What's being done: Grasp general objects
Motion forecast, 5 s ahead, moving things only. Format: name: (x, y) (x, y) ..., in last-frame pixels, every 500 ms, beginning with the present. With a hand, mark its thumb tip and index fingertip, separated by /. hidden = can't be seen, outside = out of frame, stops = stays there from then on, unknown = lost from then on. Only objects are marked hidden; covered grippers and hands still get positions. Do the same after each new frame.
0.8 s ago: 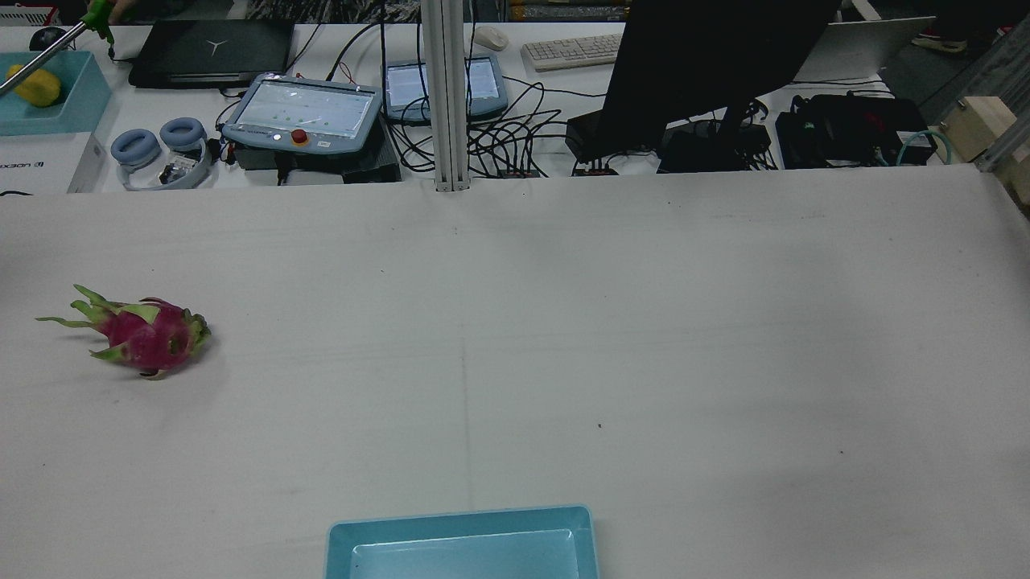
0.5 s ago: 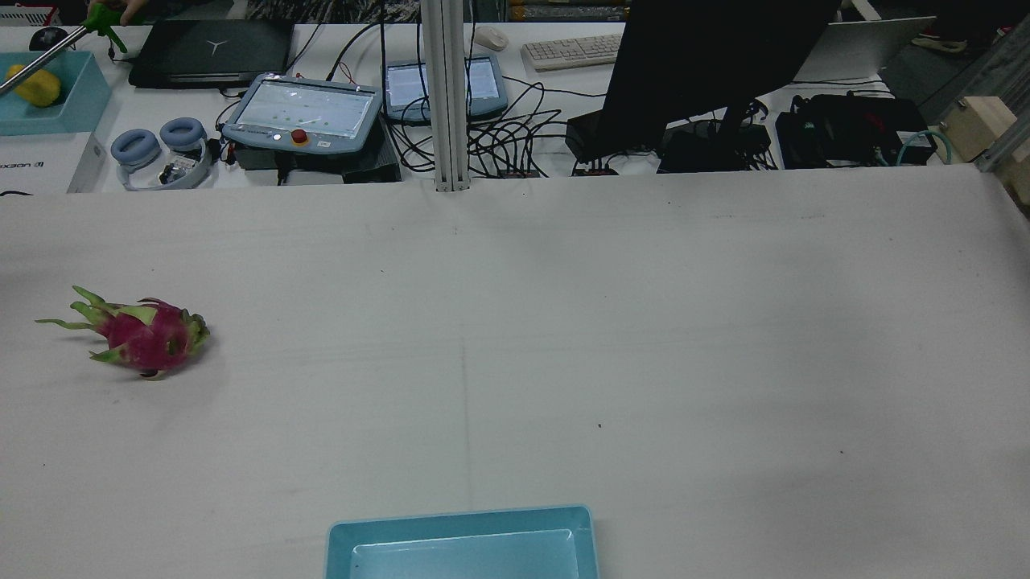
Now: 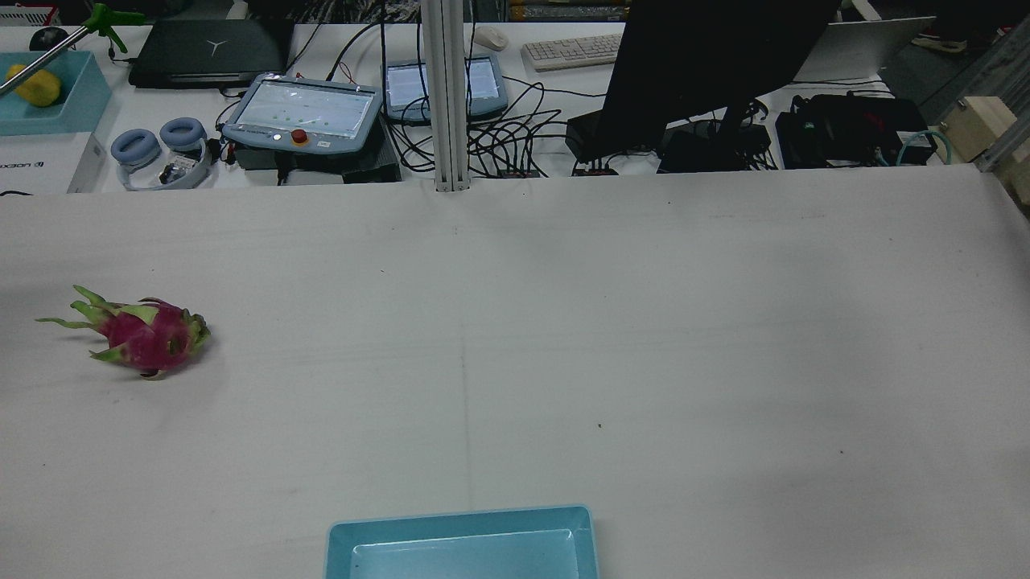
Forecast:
white five-fingered robot hand: outside (1, 320)/(20, 246) (35, 359)/(125, 279) (68, 374)/(170, 297) (75, 373)/(177, 299) (91, 380)/(191, 310) (101, 385)/(200, 318) (105, 384)/(202, 318) (104, 385)/(198, 323) (100, 382)/(185, 325) (97, 378)/(181, 312)

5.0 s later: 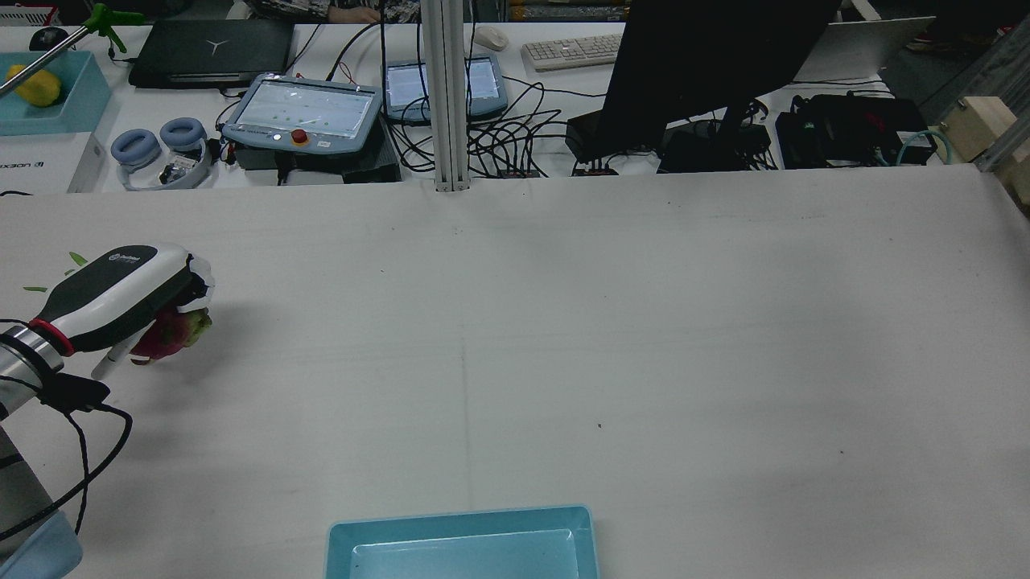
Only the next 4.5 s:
pink dragon fruit: (150, 318) (247, 353) (378, 440) (478, 523) hidden hidden hidden hidden hidden hidden
white five-fingered robot hand: (97, 378)/(180, 310) (180, 404)/(266, 333) (297, 482)/(391, 409) (388, 558)/(489, 486) outside outside outside outside (391, 577)/(500, 577) (331, 577)/(433, 551)

